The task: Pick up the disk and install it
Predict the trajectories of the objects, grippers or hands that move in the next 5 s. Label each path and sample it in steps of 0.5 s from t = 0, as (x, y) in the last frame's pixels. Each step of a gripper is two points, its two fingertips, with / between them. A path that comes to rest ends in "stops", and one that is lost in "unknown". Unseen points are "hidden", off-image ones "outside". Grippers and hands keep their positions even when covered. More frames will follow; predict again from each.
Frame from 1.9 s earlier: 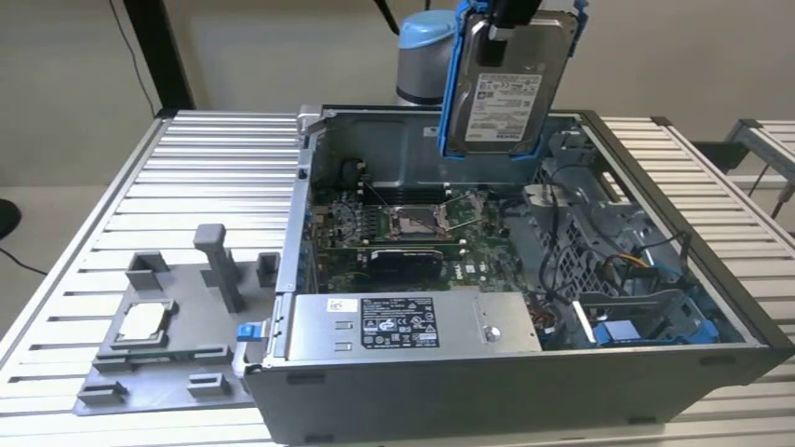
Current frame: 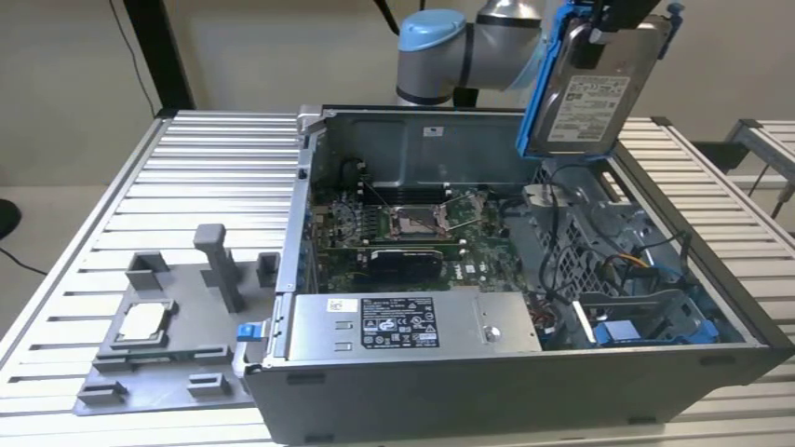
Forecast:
hard disk in blue caddy: (595, 82) (600, 85) (605, 87) (611, 90) (617, 93) (625, 101) (634, 109) (642, 117) (651, 125) (661, 134) (670, 143)
gripper: (579, 55)/(579, 55) (592, 55)/(592, 55) (592, 55)/(592, 55) (595, 59)/(595, 59) (602, 65)/(602, 65) (609, 72)/(609, 72) (617, 79)/(617, 79) (625, 88)/(625, 88) (635, 98)/(635, 98) (644, 107)/(644, 107) (654, 116)/(654, 116)

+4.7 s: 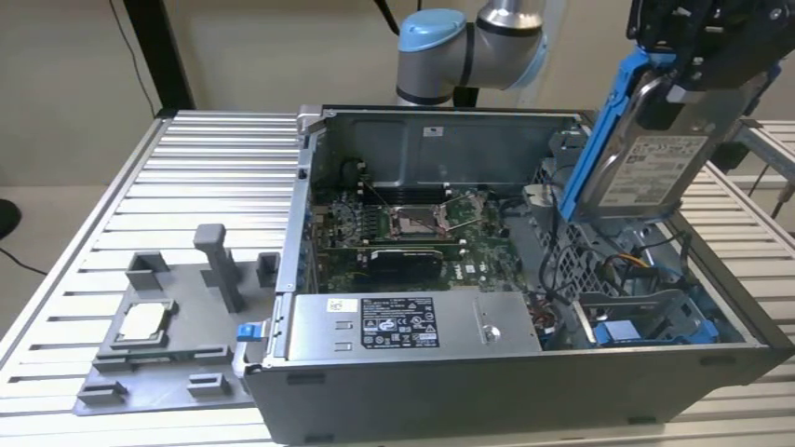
hard disk in blue caddy: (665, 138) (673, 146) (681, 154) (689, 164) (697, 174) (704, 185) (712, 195) (710, 198) (709, 202) (706, 207) (701, 216)
gripper: (648, 111)/(648, 111) (657, 120)/(657, 120) (667, 128)/(667, 128) (679, 136)/(679, 136) (696, 147)/(696, 147) (711, 160)/(711, 160) (714, 171)/(714, 171) (710, 176)/(710, 176) (710, 176)/(710, 176) (708, 181)/(708, 181) (703, 190)/(703, 190)

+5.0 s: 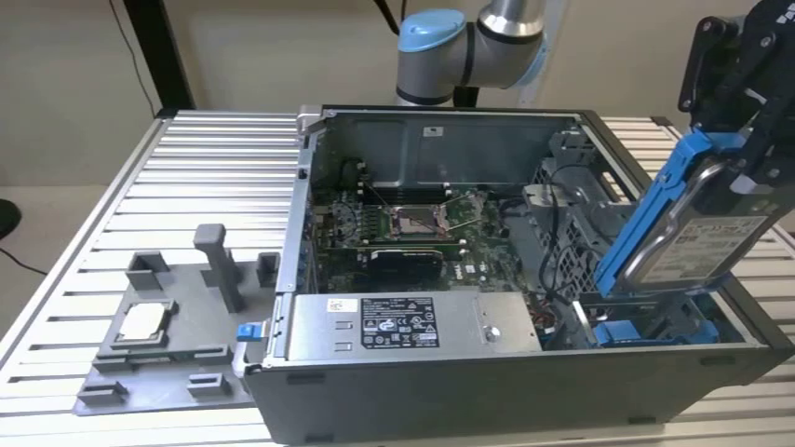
hard disk in blue caddy: (701, 216) (697, 224) (693, 231) (689, 238) (685, 245) (681, 251) stops
gripper: (703, 190)/(703, 190) (698, 199)/(698, 199) (696, 205)/(696, 205) (693, 213)/(693, 213) (689, 222)/(689, 222) (684, 229)/(684, 229) (680, 237)/(680, 237) stops

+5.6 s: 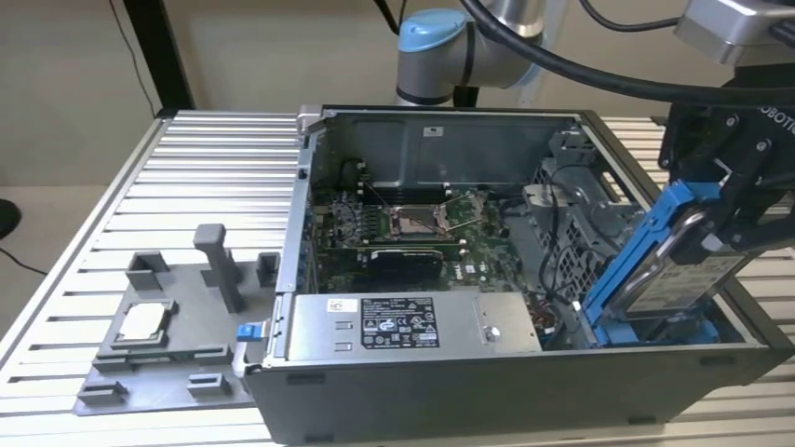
hard disk in blue caddy: (681, 253) (682, 253) (683, 253) (683, 254) (681, 255) (678, 257) (676, 259) (674, 261) (671, 263) stops
gripper: (680, 240)/(680, 240) (681, 238)/(681, 238) (683, 238)/(683, 238) (684, 239)/(684, 239) (682, 241)/(682, 241) (678, 245)/(678, 245) (675, 249)/(675, 249) (672, 251)/(672, 251) (669, 252)/(669, 252) stops

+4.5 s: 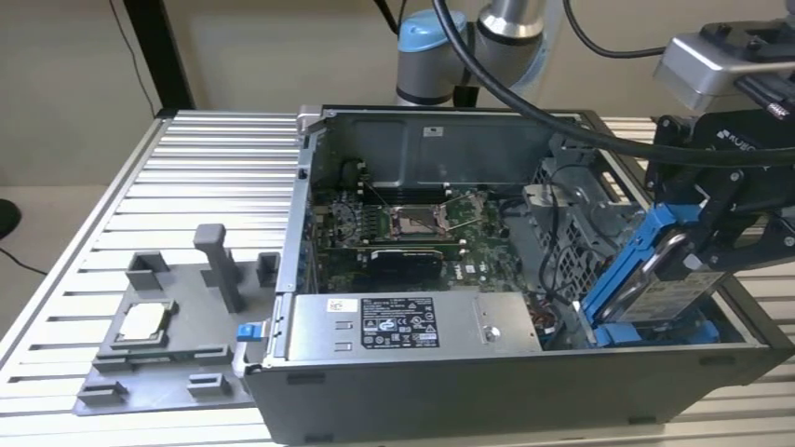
hard disk in blue caddy: (668, 266) (668, 266) (644, 302) (612, 351) stops
gripper: (665, 256)/(665, 256) (665, 256)/(665, 256) (662, 248)/(673, 262) (645, 209)/(708, 290) (645, 209)/(708, 290) (645, 209)/(708, 290) (645, 209)/(708, 290) (646, 209)/(709, 290) (651, 209)/(714, 290) stops

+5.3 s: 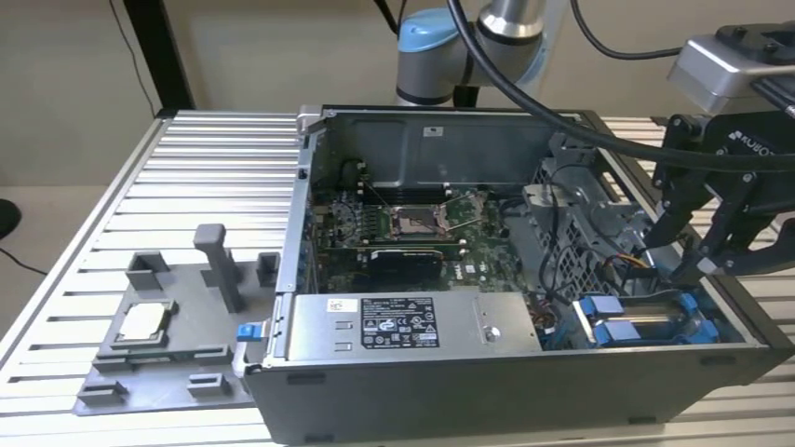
gripper: (655, 209)/(719, 290) (651, 212)/(713, 292) (646, 213)/(704, 293) (646, 206)/(700, 287) (646, 210)/(695, 291) (645, 215)/(688, 296) (645, 222)/(683, 302) (641, 225)/(676, 305) (637, 225)/(670, 304) stops

